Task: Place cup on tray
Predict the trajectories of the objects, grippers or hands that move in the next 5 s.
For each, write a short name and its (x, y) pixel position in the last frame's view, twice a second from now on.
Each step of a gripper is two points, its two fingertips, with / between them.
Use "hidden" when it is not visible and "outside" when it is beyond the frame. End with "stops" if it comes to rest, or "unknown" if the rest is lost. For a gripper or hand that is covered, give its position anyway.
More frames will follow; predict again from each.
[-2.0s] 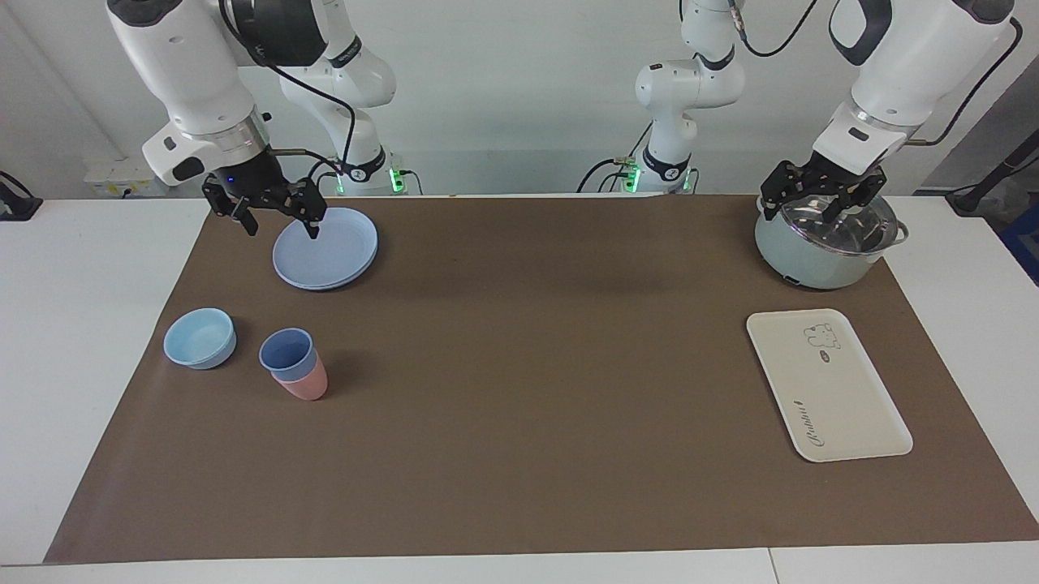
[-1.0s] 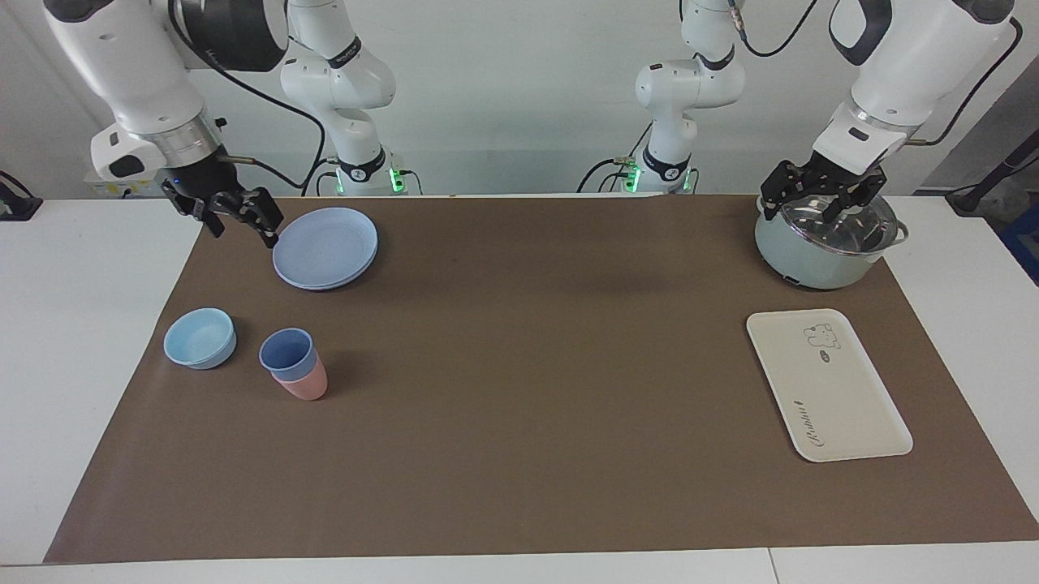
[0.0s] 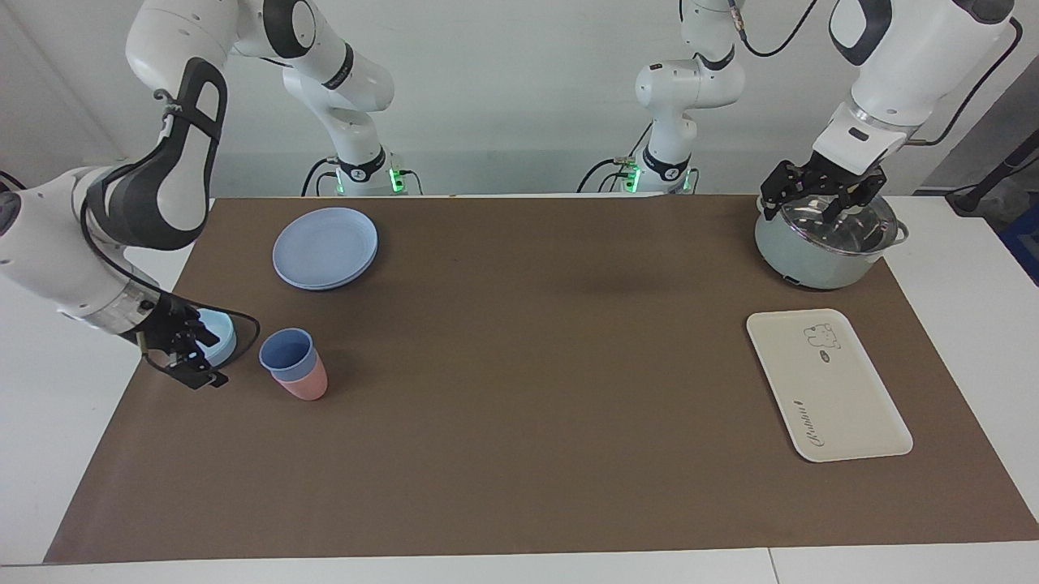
blue cup: (292, 359) (292, 359) (292, 359) (292, 359) (310, 354) (355, 336) (445, 309) (507, 287) (514, 284) (515, 284) (525, 277)
pink cup: (299, 371) (299, 371) (299, 371) (299, 371) (316, 366) (359, 351) (445, 327) (504, 308) stops
robot's left gripper: (771, 215)/(826, 217) (771, 215)/(826, 217) (771, 215)/(826, 217) (772, 215)/(826, 217) (786, 218)/(840, 218) (763, 228)/(815, 225) (600, 248)/(643, 240) (535, 265)/(575, 259) (525, 274)/(558, 269) (532, 280)/(538, 279) (556, 247)/(558, 247)
robot's right gripper: (212, 344)/(220, 381) (248, 364)/(250, 403) (280, 369)/(281, 409) (298, 363)/(298, 403) (315, 361)/(314, 395) (369, 339)/(375, 371) (464, 314)/(477, 343) (504, 295)/(517, 324) stops

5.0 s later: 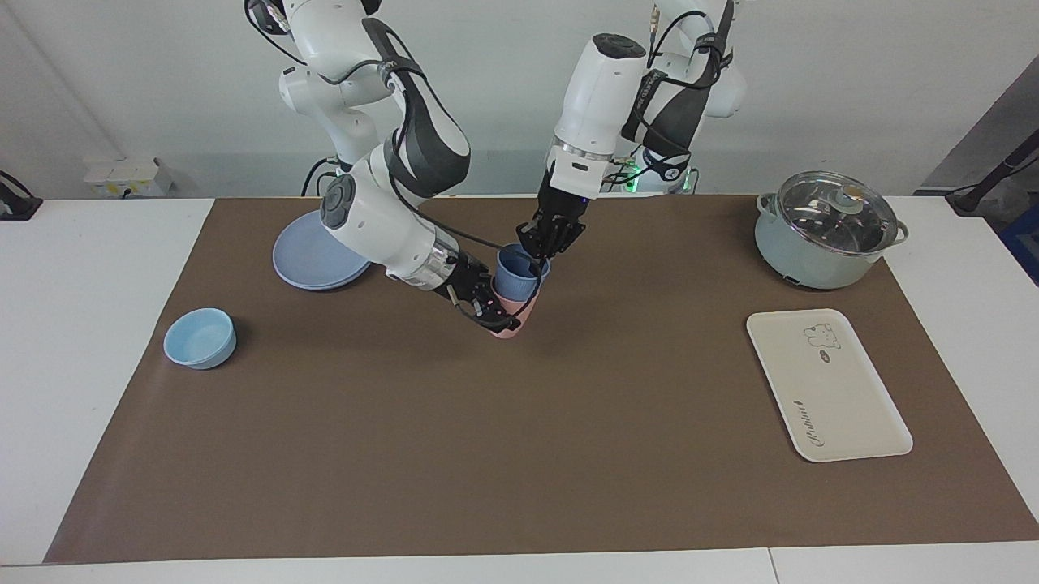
blue cup: (518, 277) (659, 267) (805, 301) (839, 342) stops
pink cup: (511, 305) (459, 328) (370, 348) (309, 361) (309, 367) (302, 371) stops
robot's left gripper: (553, 250)/(554, 250) (675, 255)/(677, 254) (854, 302)/(855, 301) (859, 337)/(861, 337) (856, 340)/(882, 338) (836, 285)/(891, 291) (759, 266)/(814, 271) (780, 187)/(839, 192) (772, 203)/(830, 209) stops
robot's right gripper: (500, 299)/(511, 329) (462, 318)/(462, 352) (367, 338)/(353, 375) (328, 353)/(312, 388) (315, 363)/(296, 401) (301, 365)/(279, 402) (252, 350)/(248, 381) (238, 312)/(271, 327) (285, 267)/(335, 272) (258, 225)/(315, 230) (257, 221)/(315, 224)

